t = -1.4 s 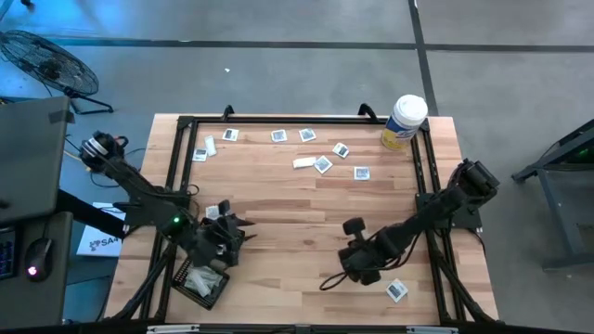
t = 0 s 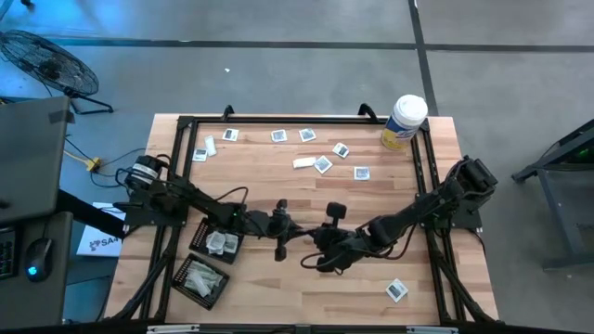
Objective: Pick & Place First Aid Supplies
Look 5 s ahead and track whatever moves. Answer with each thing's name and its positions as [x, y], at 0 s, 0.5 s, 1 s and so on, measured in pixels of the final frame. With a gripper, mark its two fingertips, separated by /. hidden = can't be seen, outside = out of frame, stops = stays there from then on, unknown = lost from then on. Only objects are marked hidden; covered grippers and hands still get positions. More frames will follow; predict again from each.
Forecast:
square white wipe packet: [310, 233] hidden hidden hidden hidden hidden hidden hidden hidden hidden [213, 236]
robot's left gripper: [307, 232]/[307, 233] [268, 236]/[268, 236] [216, 234]/[216, 234] [214, 229]/[217, 237] [246, 229]/[248, 240] [247, 226]/[249, 236] [247, 226]/[249, 237] [247, 226]/[249, 237] [247, 226]/[249, 237] [248, 225]/[251, 236] [251, 227]/[255, 237]
robot's right gripper: [308, 231]/[308, 231] [311, 244]/[311, 238] [320, 251]/[320, 245] [349, 266]/[350, 259] [382, 282]/[386, 276] [390, 285]/[394, 280] [355, 244]/[359, 239] [349, 242]/[350, 236] [346, 245]/[345, 238] [350, 246]/[347, 240] [349, 239]/[348, 238]

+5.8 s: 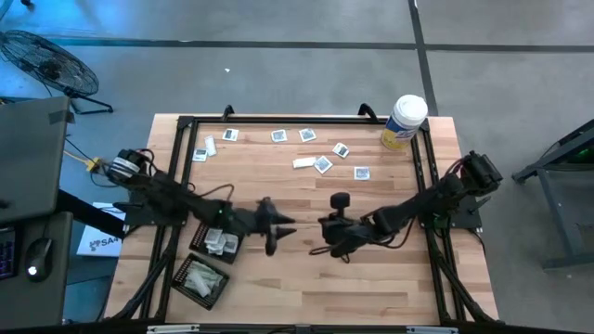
square white wipe packet: hidden hidden hidden hidden hidden [287, 218] [234, 230] hidden hidden hidden hidden
robot's left gripper: [294, 222]/[296, 230] [308, 223]/[310, 231] [312, 225]/[312, 229] [315, 217]/[317, 226] [316, 215]/[316, 215] [284, 222]/[284, 222] [219, 239]/[219, 239] [213, 234]/[213, 234] [214, 226]/[216, 231] [243, 231]/[245, 240] [260, 202]/[264, 211]
robot's right gripper: [319, 220]/[319, 220] [313, 218]/[313, 218] [312, 217]/[312, 217] [309, 218]/[309, 218] [308, 217]/[308, 216] [310, 224]/[311, 217] [309, 224]/[310, 217] [308, 224]/[309, 217] [308, 229]/[309, 222] [315, 201]/[317, 195] [352, 173]/[357, 170]

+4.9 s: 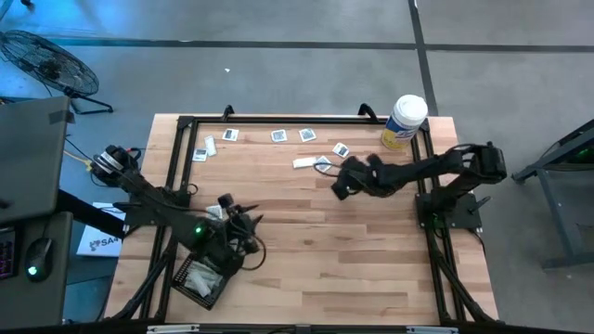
square white wipe packet: hidden hidden hidden hidden hidden hidden [321, 184] [313, 188] [304, 193] [297, 200] [283, 210]
robot's left gripper: [259, 205]/[263, 213] [268, 191]/[272, 199] [272, 193]/[275, 202] [272, 194]/[276, 202] [272, 190]/[276, 198] [285, 198]/[286, 205] [297, 197]/[299, 202] [301, 194]/[302, 199] [301, 192]/[301, 195] [299, 199]/[299, 199] [287, 212]/[287, 212]
robot's right gripper: [343, 173]/[348, 170] [364, 173]/[369, 172] [371, 168]/[376, 167] [372, 166]/[377, 166] [373, 168]/[373, 168] [343, 161]/[343, 161] [321, 182]/[321, 181] [308, 188]/[308, 188] [303, 192]/[303, 192] [299, 194]/[300, 193] [296, 225]/[296, 218]

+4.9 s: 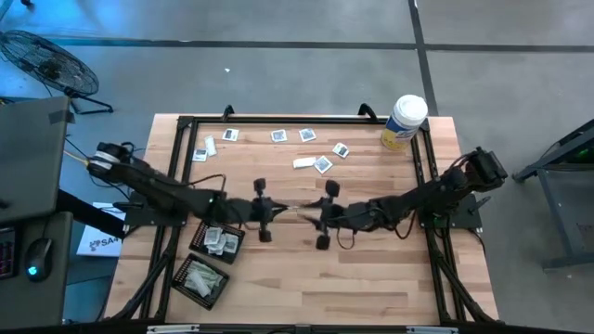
square white wipe packet: [291, 207] [249, 225] hidden hidden hidden [213, 233] stops
square white wipe packet: [323, 164] [323, 164] [323, 164] [323, 164] hidden [321, 166] [322, 199] hidden hidden hidden hidden
robot's left gripper: [289, 208]/[289, 208] [243, 223]/[243, 223] [210, 230]/[210, 230] [210, 232]/[211, 238] [246, 219]/[246, 228] [272, 201]/[273, 210] [271, 201]/[272, 210] [272, 201]/[273, 210] [271, 201]/[272, 210] [271, 202]/[272, 211] [268, 193]/[270, 202]
robot's right gripper: [297, 214]/[298, 207] [295, 230]/[295, 221] [295, 223]/[295, 215] [300, 194]/[303, 188] [309, 170]/[314, 166] [318, 171]/[323, 168] [331, 211]/[332, 205] [328, 209]/[332, 205] [327, 205]/[333, 202] [331, 210]/[336, 207] [333, 212]/[333, 212]

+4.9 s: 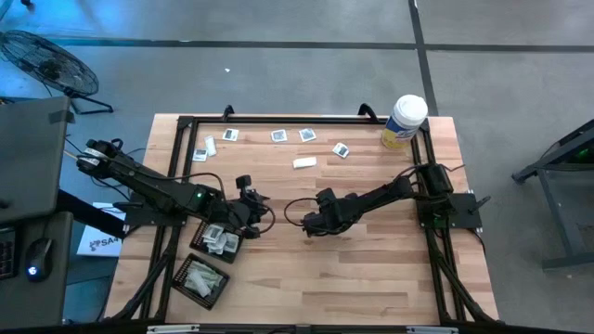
robot's left gripper: [270, 199]/[271, 207] [256, 191]/[258, 200] [261, 212]/[260, 222] [268, 204]/[267, 216] [268, 203]/[267, 216] [268, 203]/[267, 216] [268, 203]/[267, 216] [267, 204]/[267, 216] [267, 204]/[267, 216] [267, 204]/[267, 216] [267, 209]/[265, 221]
robot's right gripper: [333, 212]/[334, 211] [328, 209]/[328, 209] [306, 213]/[306, 213] [320, 216]/[320, 215] [321, 219]/[326, 215] [324, 218]/[328, 214] [322, 220]/[326, 217] [315, 221]/[319, 218] [327, 218]/[331, 215] [330, 219]/[334, 216] [332, 216]/[332, 216]

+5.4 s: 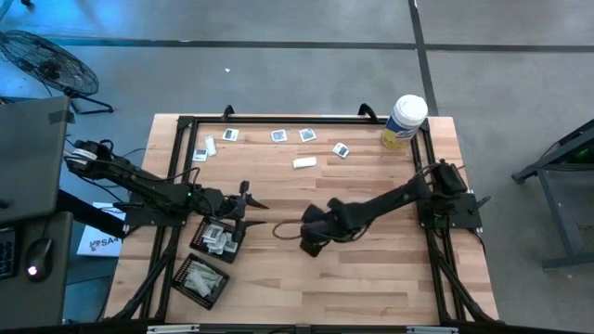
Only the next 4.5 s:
square white wipe packet: hidden [280, 236] [275, 237] [274, 236] [238, 228] hidden hidden hidden hidden hidden
robot's left gripper: [269, 210]/[267, 223] [275, 230]/[270, 242] [279, 235]/[273, 245] [276, 237]/[275, 239] [242, 232]/[242, 233] [230, 230]/[230, 230] [231, 235]/[231, 235] [230, 230]/[230, 233] [238, 246]/[238, 250] [243, 245]/[243, 249]
robot's right gripper: [316, 224]/[316, 224] [285, 244]/[285, 244] [278, 243]/[278, 243] [278, 238]/[279, 237] [281, 229]/[283, 221] [284, 207]/[287, 200] [283, 203]/[286, 196] [282, 205]/[286, 195] [298, 191]/[305, 178] [331, 155]/[338, 148]

